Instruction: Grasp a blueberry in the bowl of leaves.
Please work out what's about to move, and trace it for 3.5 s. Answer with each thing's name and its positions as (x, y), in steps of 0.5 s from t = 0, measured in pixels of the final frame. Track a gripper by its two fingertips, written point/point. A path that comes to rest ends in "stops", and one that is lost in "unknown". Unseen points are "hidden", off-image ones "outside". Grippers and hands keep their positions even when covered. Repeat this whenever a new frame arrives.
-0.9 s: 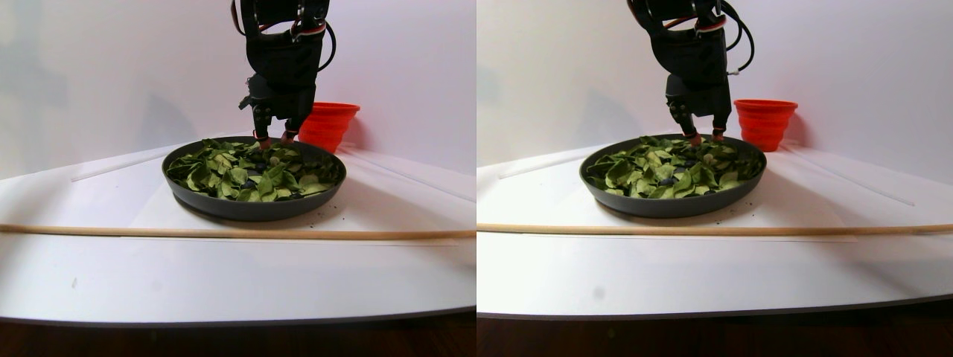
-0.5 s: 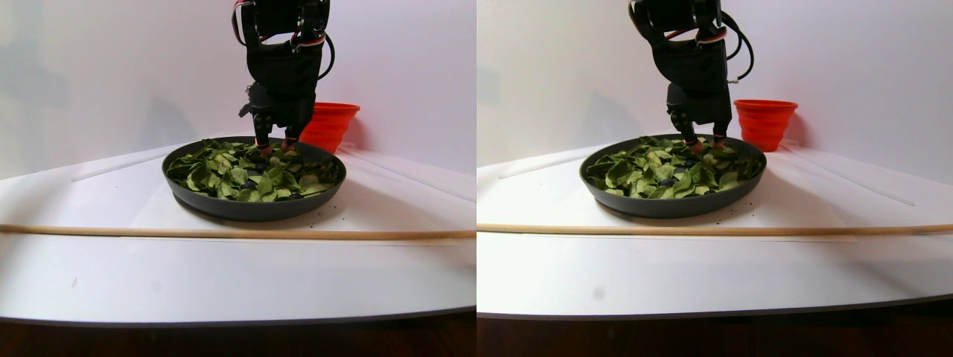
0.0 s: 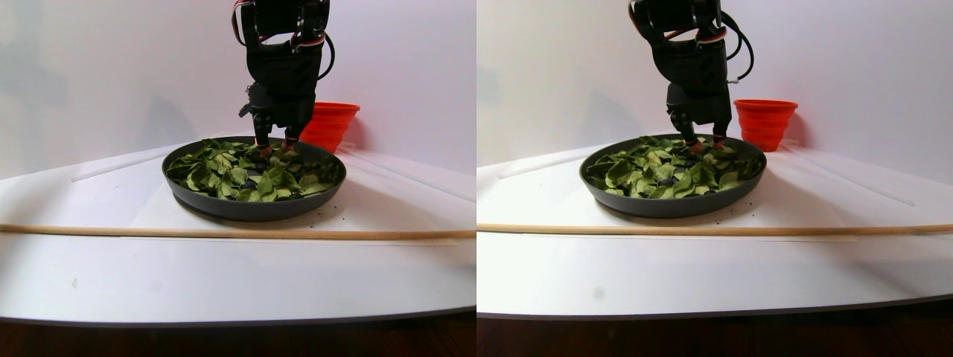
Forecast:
black robot gripper: (265, 158)/(287, 153) (258, 158)/(280, 153) (253, 164)/(276, 159) (252, 165)/(276, 161) stops

